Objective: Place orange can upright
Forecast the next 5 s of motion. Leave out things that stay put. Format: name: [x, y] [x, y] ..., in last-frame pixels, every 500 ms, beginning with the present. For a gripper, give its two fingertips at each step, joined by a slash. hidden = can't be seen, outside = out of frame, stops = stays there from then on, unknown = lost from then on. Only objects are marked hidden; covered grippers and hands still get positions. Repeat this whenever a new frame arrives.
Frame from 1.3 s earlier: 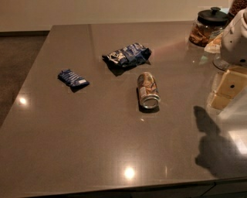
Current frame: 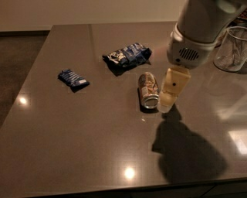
orange can: [149, 90] [149, 90] [149, 90] [151, 90] [151, 90] [151, 90] [149, 90] [148, 88] [147, 84] [147, 78] [148, 75]
robot gripper: [162, 111]/[176, 59] [148, 103]/[175, 62] [133, 95]/[174, 66] [126, 90]/[172, 70] [122, 88]/[171, 73] [122, 87]/[169, 76] [134, 88]/[159, 82] [134, 85]/[155, 78] [133, 79]/[151, 69] [133, 71]/[149, 61] [136, 65]/[149, 56]

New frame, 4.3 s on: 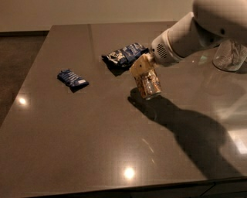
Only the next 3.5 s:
orange can: [146, 80] [147, 76] [148, 72] [150, 74] [151, 76] [152, 78] [154, 79] [153, 83]
robot gripper: [132, 72]/[148, 63] [135, 67]/[149, 58] [137, 62]/[150, 53] [140, 66]/[154, 53] [141, 70]/[156, 55] [142, 73]/[157, 56] [143, 74]/[160, 57] [139, 80]/[159, 59]

